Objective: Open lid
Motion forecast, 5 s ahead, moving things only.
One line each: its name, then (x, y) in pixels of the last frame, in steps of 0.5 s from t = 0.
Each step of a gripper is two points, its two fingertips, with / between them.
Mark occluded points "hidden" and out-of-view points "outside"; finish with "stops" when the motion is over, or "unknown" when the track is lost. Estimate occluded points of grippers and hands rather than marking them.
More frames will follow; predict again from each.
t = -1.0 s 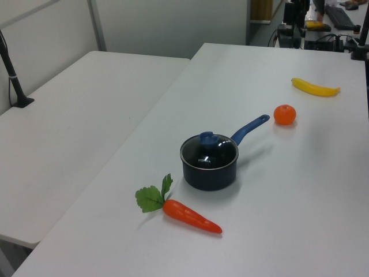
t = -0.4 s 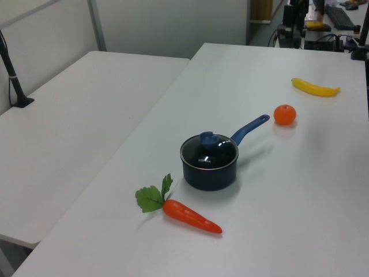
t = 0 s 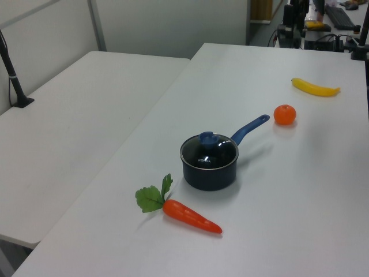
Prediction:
gripper: (300, 29)/(289, 38) (300, 28)/(289, 37) (296, 33)/(286, 42) (287, 41)/(275, 50) (269, 63)/(256, 73) (252, 88)/(237, 99) (246, 105)/(227, 115) (224, 122)/(205, 132) (221, 127)/(202, 137) (219, 132)/(202, 142) (215, 135)/(203, 141)

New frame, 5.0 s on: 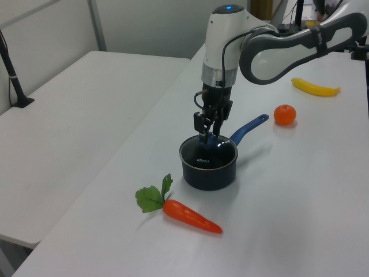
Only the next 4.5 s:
glass lid with blue knob: (208, 150) (208, 151) (209, 150) (208, 150) (213, 109) (237, 87) (240, 97) (240, 103) stops
gripper: (215, 135)/(203, 141) (219, 133)/(201, 144) (215, 137)/(203, 144) (214, 137)/(202, 144) (219, 96)/(206, 101) (243, 75)/(231, 79) (245, 88)/(234, 92) (245, 93)/(234, 98) (247, 92)/(233, 98) (253, 63)/(237, 70)

